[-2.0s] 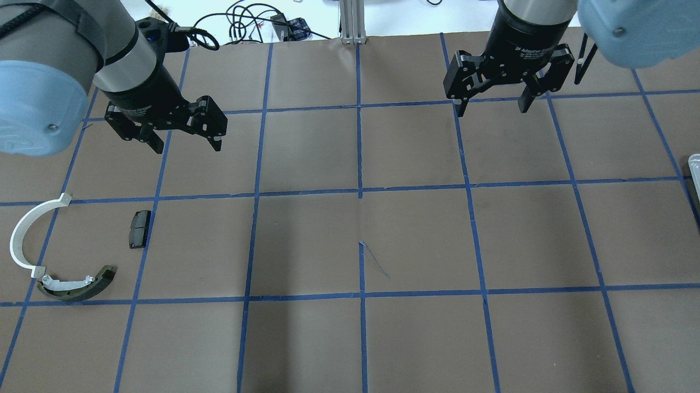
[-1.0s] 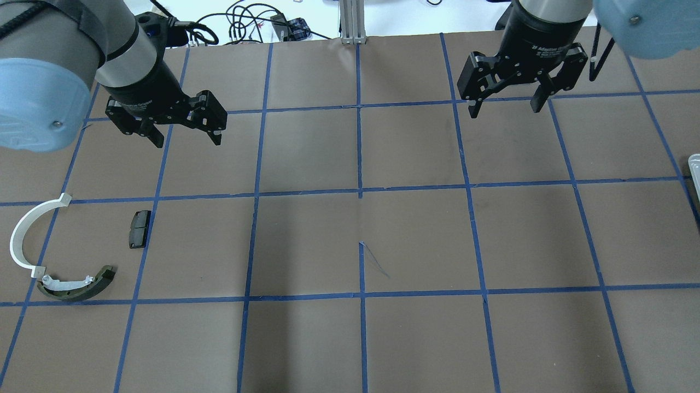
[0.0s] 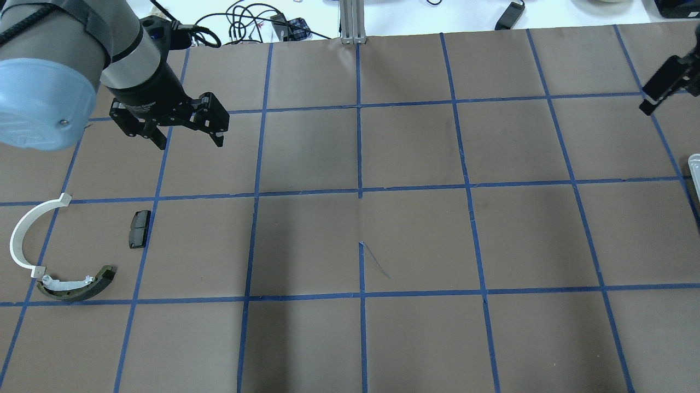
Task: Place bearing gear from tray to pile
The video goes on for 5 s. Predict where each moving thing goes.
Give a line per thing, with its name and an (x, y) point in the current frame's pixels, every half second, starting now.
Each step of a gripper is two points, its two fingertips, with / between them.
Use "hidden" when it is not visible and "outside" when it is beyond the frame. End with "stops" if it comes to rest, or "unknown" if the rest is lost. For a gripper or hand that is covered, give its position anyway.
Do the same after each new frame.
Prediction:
robot's right gripper: (649, 109)/(694, 92) outside outside outside outside outside outside outside outside outside (671, 169)/(675, 161)

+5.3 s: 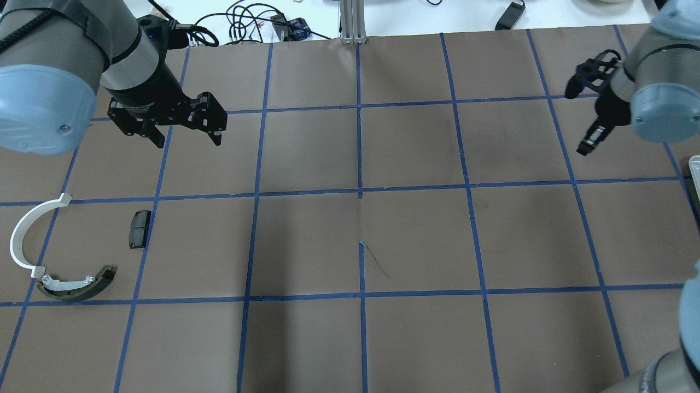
small black bearing gear: (583, 151) (464, 154) (371, 189) (347, 219) (334, 235) stops
robot's left gripper: (167, 144)/(218, 142) (166, 144)/(218, 142) (166, 144)/(218, 142) (169, 148)/(221, 145) (172, 154)/(223, 151) (193, 183)/(240, 180) (244, 205)/(288, 205) (290, 212)/(330, 215) (305, 219)/(344, 223) (313, 224)/(347, 229) (317, 230)/(345, 234)
robot's right gripper: (588, 152)/(593, 145) (464, 151)/(473, 146) (368, 192)/(379, 190) (334, 226)/(344, 226) (328, 217)/(357, 218) (396, 168)/(439, 166) (525, 136)/(572, 137) (643, 156)/(689, 156) outside outside outside

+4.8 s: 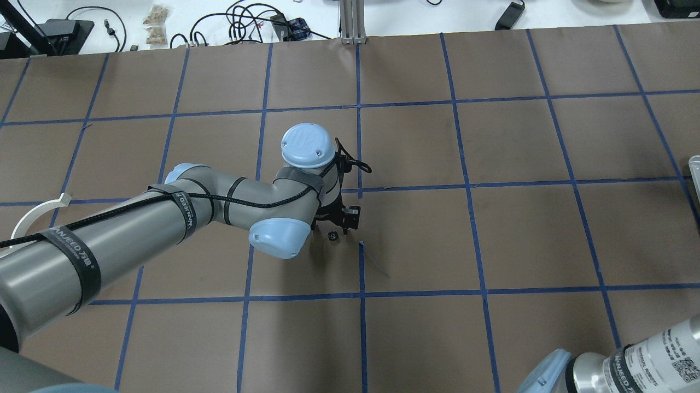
small black bearing gear: (334, 235) (333, 234) (328, 228) (265, 206) (172, 193) (112, 194) (110, 221) (107, 231) (104, 236) stops
small black bearing gear: hidden hidden hidden hidden hidden (603, 151) (458, 162) (389, 184) (350, 212) (342, 218) (342, 219)
robot's left gripper: (315, 227)/(346, 231) (319, 233)/(343, 237) (324, 227)/(334, 228) (270, 184)/(280, 185) (160, 166)/(170, 167) (101, 196)/(110, 197) (110, 225)/(119, 225) (103, 233)/(112, 234) (99, 235)/(111, 235) (84, 217)/(118, 219) (131, 172)/(170, 174)
robot's right gripper: outside outside outside outside outside (601, 139)/(612, 137) (453, 150)/(464, 148) (357, 198)/(368, 197) (344, 214)/(355, 213) (349, 185)/(386, 178) (426, 134)/(472, 124)

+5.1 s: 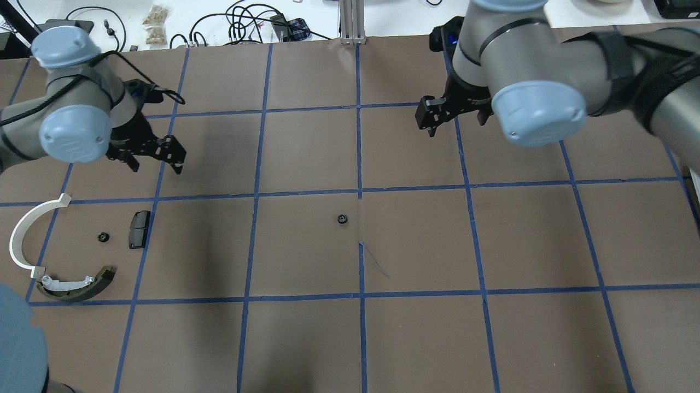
small black bearing gear: (342, 219) (342, 219) (342, 219) (342, 219) (342, 219) (342, 219) (339, 216) (300, 194) (205, 174) (107, 191) (89, 212)
robot's left gripper: (142, 169)/(181, 171) (243, 169)/(282, 173) (294, 194)/(332, 200) (311, 211)/(348, 218) (322, 216)/(352, 221) (327, 219)/(350, 223) (333, 220)/(344, 222) (313, 198)/(323, 199) (199, 164)/(209, 166) (101, 194)/(112, 194) (91, 216)/(101, 216)
robot's right gripper: (434, 131)/(481, 121) (476, 122)/(537, 114) (487, 121)/(551, 117) (489, 122)/(553, 116) (502, 117)/(564, 109) (500, 113)/(563, 106) (497, 92)/(559, 86) (494, 61)/(555, 55) (492, 75)/(552, 69) (492, 86)/(552, 80) (493, 88)/(553, 83)

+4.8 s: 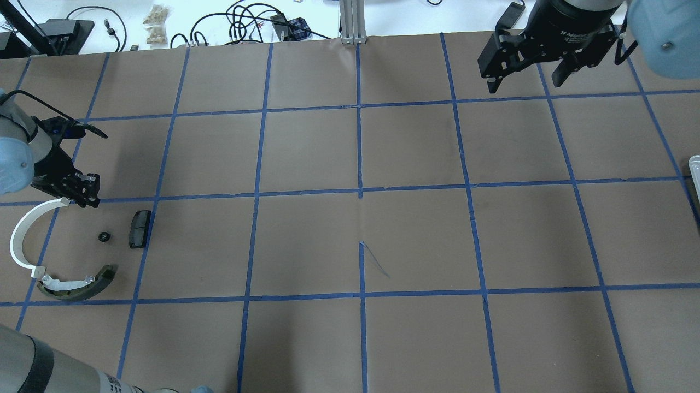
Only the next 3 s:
small black bearing gear: (90, 203) (89, 224) (86, 230) (90, 234) stops
robot's left gripper: (88, 205)/(98, 205) (89, 226)/(98, 226) (83, 232)/(93, 232) (82, 234)/(95, 234) (65, 224)/(101, 225) (83, 174)/(124, 175) (145, 150)/(191, 151)

